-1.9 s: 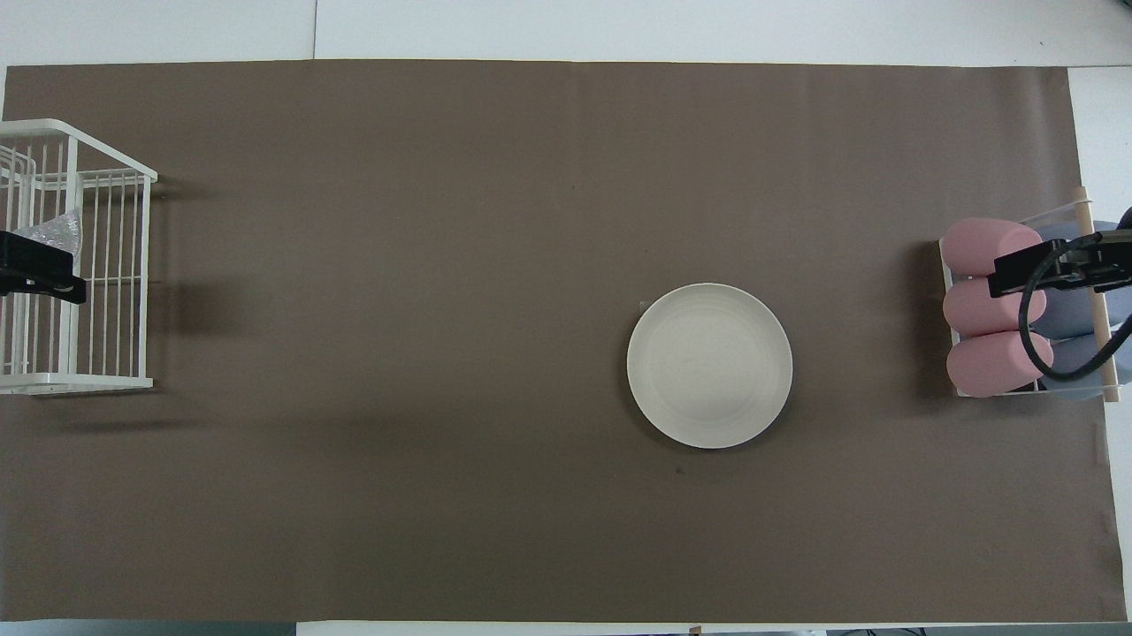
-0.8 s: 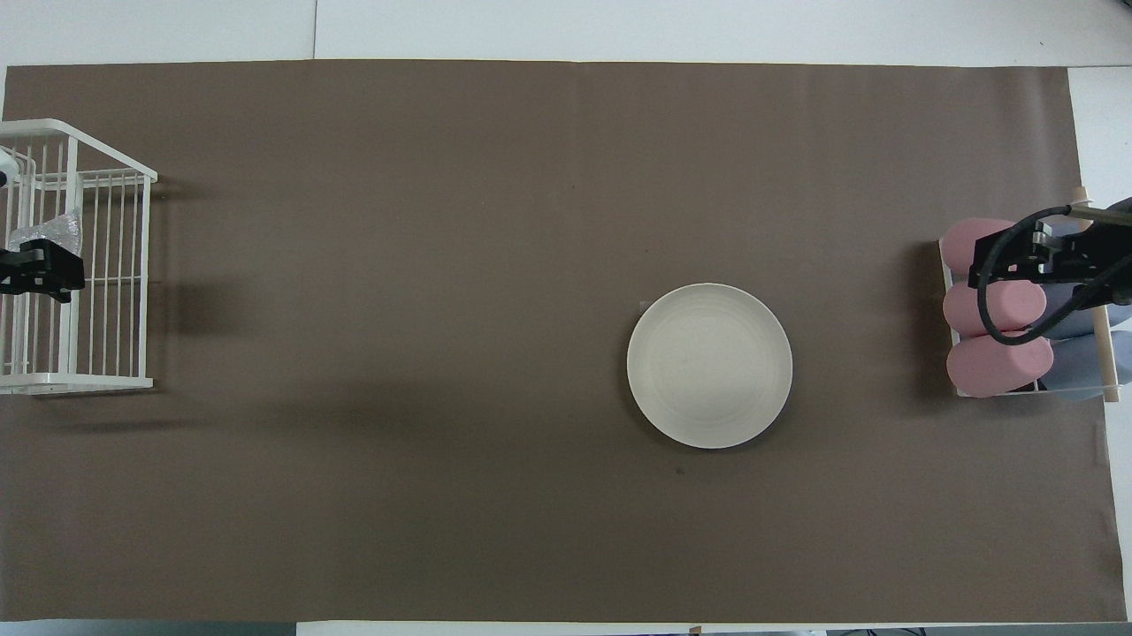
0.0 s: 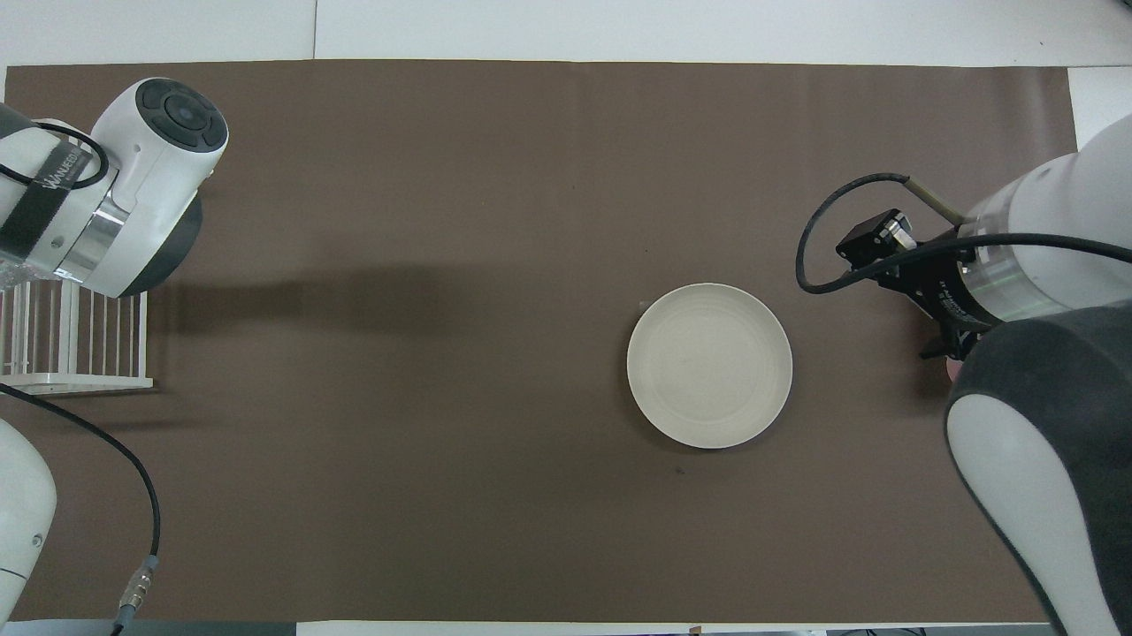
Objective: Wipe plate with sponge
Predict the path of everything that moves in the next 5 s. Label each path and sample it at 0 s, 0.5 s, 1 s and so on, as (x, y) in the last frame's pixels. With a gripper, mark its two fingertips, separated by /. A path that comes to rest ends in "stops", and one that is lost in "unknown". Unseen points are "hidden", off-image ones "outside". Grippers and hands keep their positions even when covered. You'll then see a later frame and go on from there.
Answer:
silver mesh sponge: hidden hidden hidden (113, 297) (137, 307) (213, 326) (337, 365) (374, 383) (373, 385) (366, 391) (362, 395)
robot's left gripper: (112, 251)/(18, 238) (90, 247)/(33, 240) (55, 244)/(50, 244) (89, 262)/(84, 263) (90, 279)/(87, 282) (199, 297)/(199, 300) (312, 347)/(313, 349) (354, 370)/(355, 371) (348, 369)/(349, 370) (348, 375)/(349, 376) (348, 379)/(349, 380)
robot's right gripper: (928, 342)/(851, 277) (878, 365)/(807, 292) (857, 367)/(792, 290) (808, 348)/(768, 255) (634, 363)/(622, 262) (524, 355)/(517, 254) (431, 414)/(422, 316) (425, 436)/(418, 340) (429, 460)/(419, 367) (409, 455)/(399, 363) (403, 446)/(392, 381)

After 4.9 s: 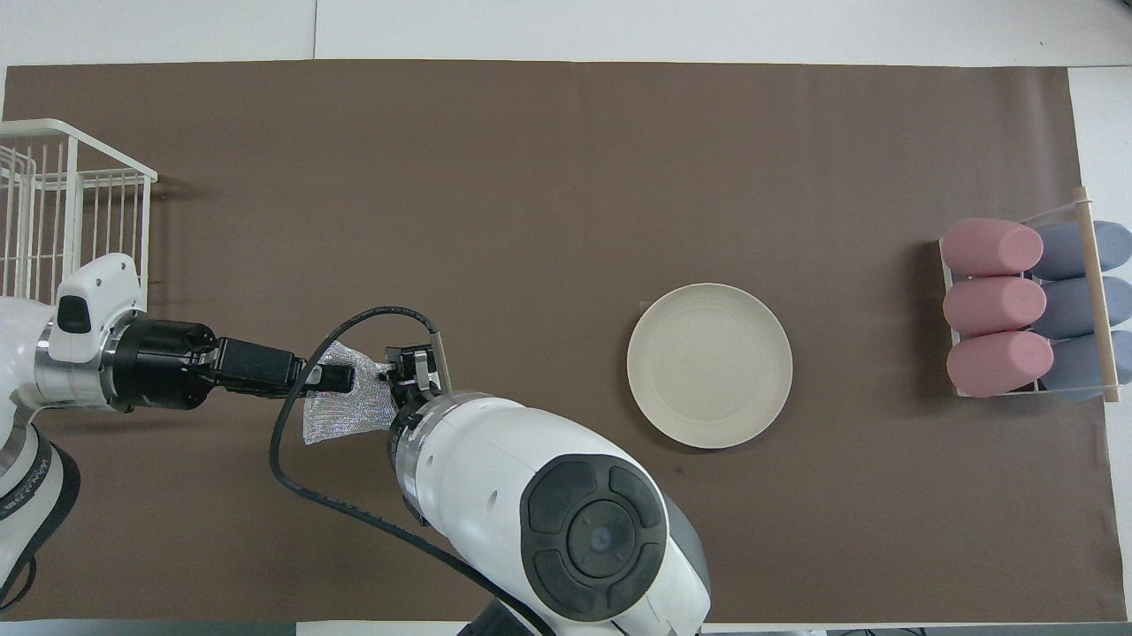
silver mesh sponge: (363, 394) (361, 400) (372, 407) (478, 389) (593, 382) (649, 381) (695, 370) (704, 368) (690, 373) (700, 369) (677, 381)
robot's left gripper: (348, 377)/(349, 378) (351, 389)/(352, 390) (344, 395)/(348, 401) (286, 406)/(280, 420) (229, 402)/(198, 415) (224, 400)/(170, 404) (231, 400)/(173, 402) (226, 388)/(167, 393) stops
robot's right gripper: (404, 455)/(393, 374) (399, 411)/(397, 399) (404, 415)/(403, 408) (507, 388)/(505, 381) (636, 366)/(634, 362) (675, 374)/(672, 370) (723, 354)/(719, 350) (718, 357)/(715, 353) (679, 373)/(676, 369) (734, 349)/(730, 345) (704, 363)/(701, 360)

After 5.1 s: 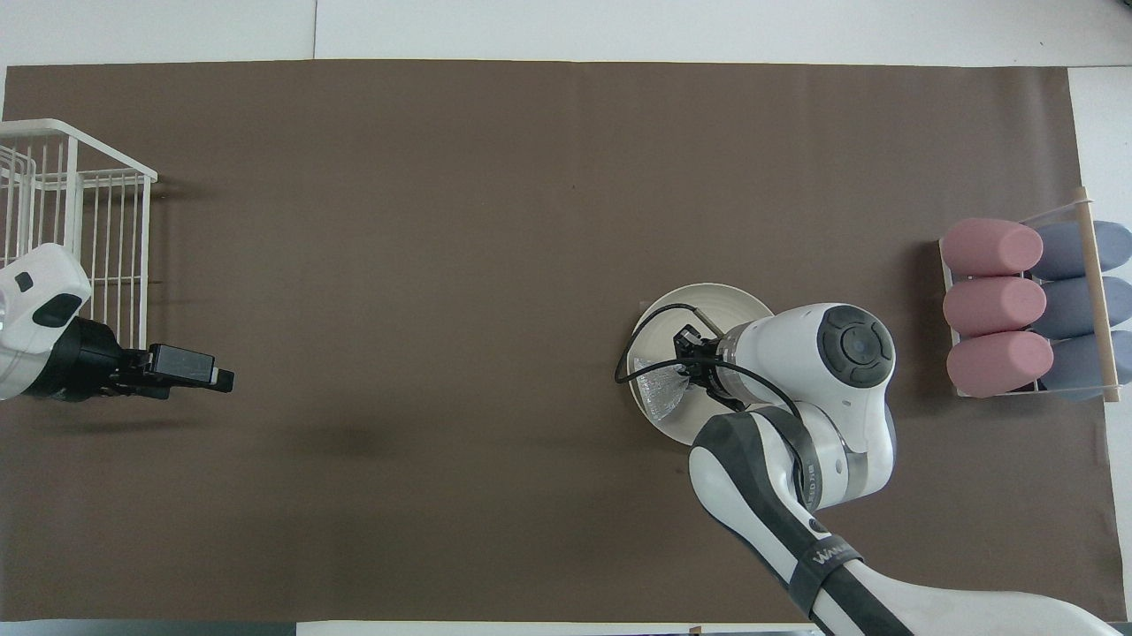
silver mesh sponge: (665, 387) (655, 387) (610, 390) (616, 404) (568, 417) (529, 419) (529, 419) (529, 419) (529, 419) (529, 419) (519, 415)
robot's left gripper: (226, 381)/(166, 389) (226, 380)/(166, 388) (228, 377)/(168, 388) (262, 366)/(208, 386) (292, 325)/(273, 364) (335, 366)/(343, 392) (450, 407)/(449, 421) (496, 421)/(488, 434) (515, 430)/(507, 441) (527, 438)/(525, 440) (524, 436)/(522, 438)
robot's right gripper: (689, 372)/(686, 368) (677, 376)/(673, 372) (633, 381)/(630, 376) (652, 399)/(648, 392) (586, 423)/(583, 416) (562, 418)/(559, 411) (562, 418)/(559, 411) (561, 418)/(559, 411) (561, 418)/(559, 411) (561, 417)/(558, 410) (574, 436)/(552, 388)

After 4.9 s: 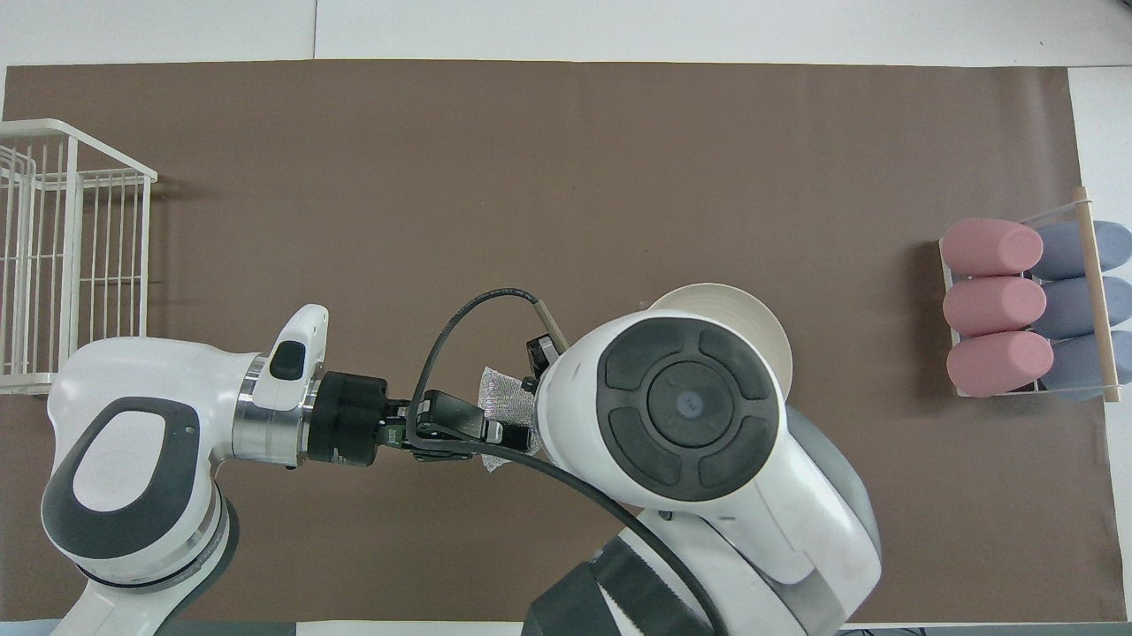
silver mesh sponge: (527, 417) (489, 407) (369, 382) (283, 362) (240, 356) hidden hidden hidden hidden hidden hidden
robot's left gripper: (525, 437)/(523, 439) (485, 429)/(484, 431) (360, 400)/(357, 403) (289, 374)/(285, 376) (223, 377)/(217, 378) (132, 367)/(125, 368) (49, 323)/(41, 323) (13, 268)/(6, 267) (38, 250)/(32, 249) (45, 251)/(39, 251) (54, 250)/(25, 246)
robot's right gripper: (569, 430)/(553, 396) (622, 433)/(568, 356) (713, 398)/(637, 343) (842, 331)/(754, 305) (1037, 276)/(945, 278) (1112, 251)/(1017, 263) stops

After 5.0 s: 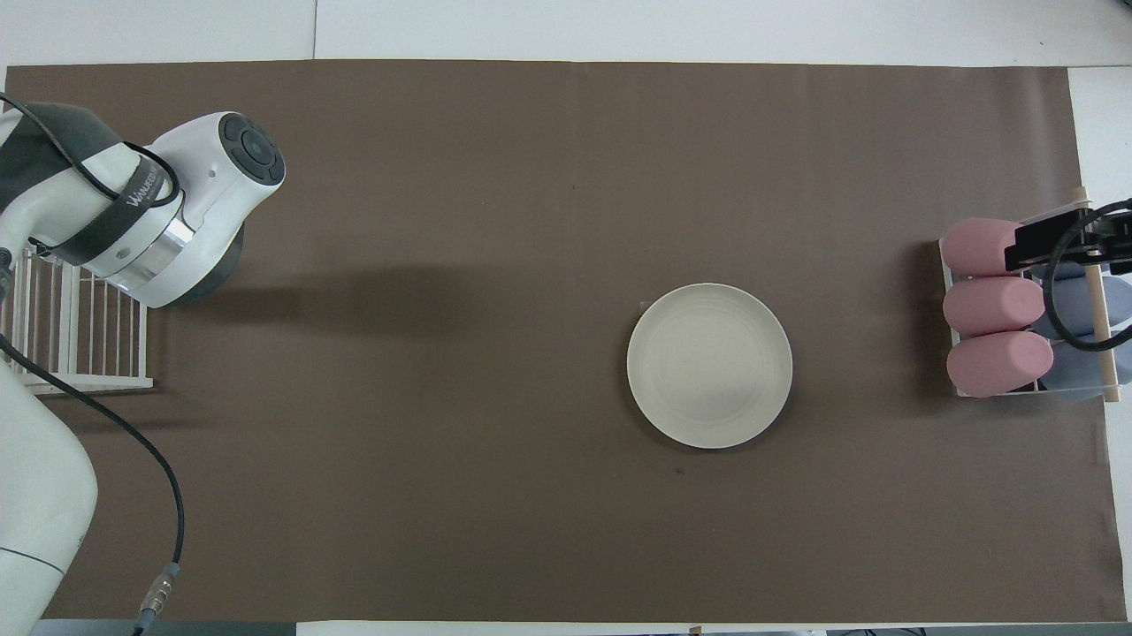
robot's left gripper: (51, 250)/(29, 247) (94, 254)/(2, 241) (103, 255)/(7, 253) (90, 259)/outside (64, 312)/outside (98, 328)/(7, 352) (106, 313)/(15, 339) (91, 292)/outside (109, 293)/(16, 297) (103, 284)/(7, 298) (93, 280)/outside
robot's right gripper: (1112, 260)/(1013, 258) (1109, 261)/(1010, 259) (1107, 261)/(1008, 259) (1106, 260)/(1007, 259) (1107, 259)/(1005, 261) (1105, 268)/(1004, 270) (1095, 279)/(996, 280) (1109, 284)/(1011, 284) stops

